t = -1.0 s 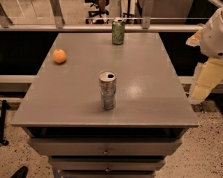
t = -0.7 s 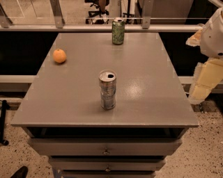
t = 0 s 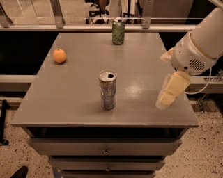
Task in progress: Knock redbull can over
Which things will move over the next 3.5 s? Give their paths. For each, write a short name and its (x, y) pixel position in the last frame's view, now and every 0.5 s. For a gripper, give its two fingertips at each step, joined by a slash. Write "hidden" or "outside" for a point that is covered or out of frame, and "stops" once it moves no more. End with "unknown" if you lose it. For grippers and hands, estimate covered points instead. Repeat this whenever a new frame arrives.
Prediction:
silver and blue Red Bull can: (108, 90) (108, 90) (108, 90) (106, 87) (106, 83) (108, 80) (109, 76) (106, 76)
robot gripper: (160, 106)/(161, 58) (138, 108)/(145, 65) (119, 105)/(131, 65) (108, 98)/(123, 61) (104, 90)/(120, 56) (102, 82)/(120, 50) (100, 74)/(119, 43) (117, 75)/(133, 45)

